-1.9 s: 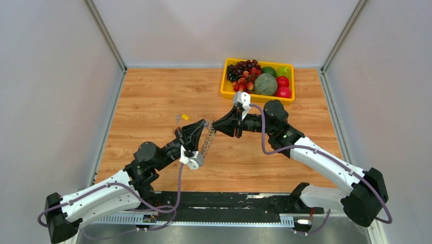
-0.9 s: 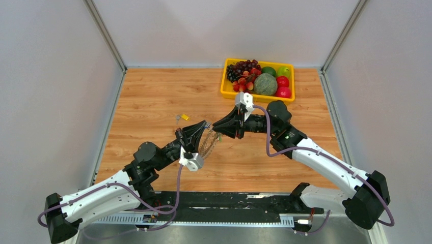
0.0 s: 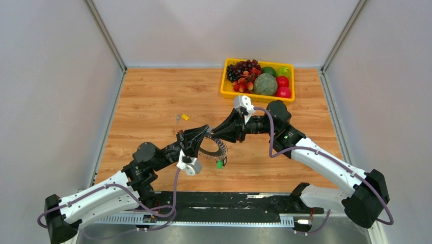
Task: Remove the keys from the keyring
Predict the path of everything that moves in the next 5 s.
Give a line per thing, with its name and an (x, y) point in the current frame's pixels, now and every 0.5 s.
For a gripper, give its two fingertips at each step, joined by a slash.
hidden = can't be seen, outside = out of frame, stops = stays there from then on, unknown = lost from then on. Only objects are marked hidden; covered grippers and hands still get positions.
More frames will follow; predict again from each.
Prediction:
large metal keyring disc: (213, 147) (215, 144) (215, 144) (215, 145) (214, 146) (212, 144) (211, 143) (211, 141) (211, 136) (211, 137) (212, 132)
key with green tag: (220, 164) (224, 156) (227, 154) (224, 158) (220, 165) (217, 164) (219, 162) (220, 157) (221, 151) (222, 153) (223, 149)
key with blue tag: (209, 131) (209, 131) (209, 131) (209, 130) (209, 130) (208, 129) (207, 129) (207, 127) (206, 125) (206, 125) (205, 122)
key with black tag: (225, 160) (229, 155) (229, 153) (228, 156) (224, 163) (219, 164) (219, 163) (222, 158) (225, 151) stops
robot's left gripper: (209, 127)/(209, 127) (209, 128)/(209, 128) (209, 129)/(209, 129) (208, 127)/(208, 127) (209, 127)/(209, 127) (209, 127)/(209, 127) (208, 127)/(208, 127) (206, 123)/(206, 123) stops
robot's right gripper: (212, 135)/(211, 130) (215, 136)/(215, 129) (216, 128)/(217, 124) (212, 134)/(212, 129) (212, 134)/(212, 130) (212, 133)/(211, 131) (211, 132)/(211, 132) (210, 124)/(210, 124) (210, 121)/(210, 121) (209, 121)/(209, 121) (212, 117)/(212, 117)

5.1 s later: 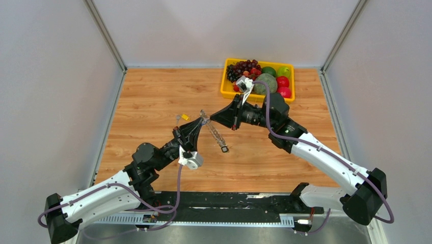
large metal keyring disc: (213, 129) (209, 132) (207, 132) (207, 133) (210, 138) (210, 140) (210, 139) (210, 141) (211, 142) (207, 134) (212, 138)
key with green tag: (224, 148) (219, 151) (215, 145) (217, 148) (220, 151) (219, 155) (218, 152) (218, 156) (223, 154) (213, 154) (221, 156)
key with black tag: (225, 150) (221, 150) (219, 142) (221, 145) (224, 149) (223, 154) (222, 150) (222, 154) (224, 155) (215, 154) (225, 154)
robot's right gripper: (211, 116)/(211, 116) (205, 117)/(205, 117) (207, 113)/(207, 113) (211, 121)/(216, 114) (209, 127)/(213, 118) (207, 129)/(210, 122) (205, 133)/(205, 129) (204, 135)/(206, 130) (206, 140)/(208, 126) (210, 132)/(212, 123) (210, 126)/(213, 120)

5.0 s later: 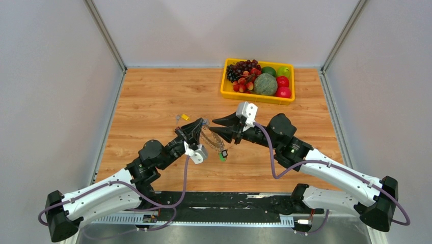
large metal keyring disc: (212, 138) (205, 134) (199, 136) (200, 142) (201, 150) (201, 149) (200, 154) (203, 148) (201, 148) stops
key with green tag: (221, 156) (215, 150) (208, 144) (213, 150) (217, 157) hidden hidden (215, 155) (211, 158) (205, 158) (213, 150)
key with black tag: (225, 154) (219, 146) (211, 141) (216, 146) hidden hidden hidden hidden (215, 154) (211, 153) (216, 148)
robot's left gripper: (203, 120)/(203, 120) (197, 117)/(197, 117) (192, 124)/(192, 124) (192, 128)/(192, 128) (197, 140)/(197, 140) (198, 141)/(198, 141) (194, 145)/(194, 145) (196, 141)/(196, 141) (196, 140)/(196, 140) (191, 140)/(191, 140) (192, 139)/(192, 139)
robot's right gripper: (210, 127)/(212, 120) (219, 121)/(222, 115) (221, 132)/(226, 126) (220, 139)/(225, 133) (216, 144)/(221, 137) (203, 151)/(208, 142) (200, 146)/(208, 135) (209, 147)/(216, 137) (217, 152)/(225, 141) (229, 151)/(236, 142) (230, 155)/(236, 145)

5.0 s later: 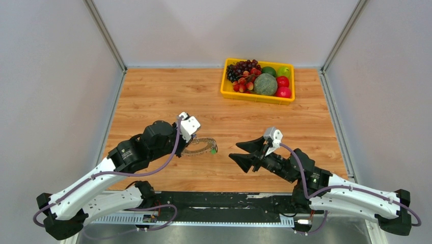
large metal keyring disc: (199, 146) (195, 150) (200, 152) (205, 154) (207, 158) (209, 155) (216, 158) (222, 162) (211, 150) (210, 155) (217, 164)
key with green tag: (213, 150) (207, 152) (214, 156) hidden (221, 164) hidden hidden hidden hidden hidden hidden
key with blue tag: hidden hidden (198, 141) (204, 143) (206, 145) (208, 145) (213, 149) (217, 152) (212, 144) (211, 146) (212, 149)
key with black tag: (217, 148) (211, 149) (217, 153) hidden hidden hidden hidden hidden (223, 158) hidden hidden
robot's left gripper: (192, 139)/(192, 139) (192, 141)/(192, 141) (196, 143)/(196, 143) (204, 146)/(204, 146) (206, 148)/(206, 148) (207, 148)/(207, 148) (212, 153)/(212, 153) (215, 155)/(215, 155) (211, 146)/(211, 146) (210, 150)/(210, 150) (211, 153)/(211, 153)
robot's right gripper: (229, 155)/(236, 145) (228, 156)/(235, 145) (215, 157)/(220, 146) (212, 153)/(217, 143) (210, 151)/(212, 145) (212, 148)/(212, 148) (217, 154)/(217, 154) (223, 155)/(223, 154) (223, 156)/(225, 151) (217, 150)/(219, 147) (214, 150)/(215, 147)

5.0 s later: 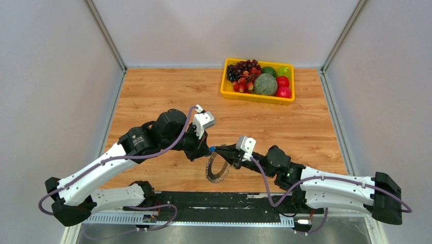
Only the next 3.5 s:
key with green tag: hidden (227, 161) hidden (207, 143) stops
key with blue tag: (212, 149) (208, 146) (209, 145) (207, 141) hidden (193, 116) stops
robot's left gripper: (211, 153)/(211, 153) (206, 148)/(206, 148) (208, 149)/(208, 149) (200, 135)/(200, 135) (186, 115)/(186, 115) (171, 102)/(191, 102) (147, 106)/(168, 103) (143, 110)/(165, 109)
robot's right gripper: (214, 149)/(215, 148) (218, 146)/(218, 146) (222, 147)/(222, 147) (229, 142)/(229, 141) (239, 141)/(239, 141) (238, 141)/(257, 131) (242, 112)/(265, 107) (258, 106)/(281, 103)

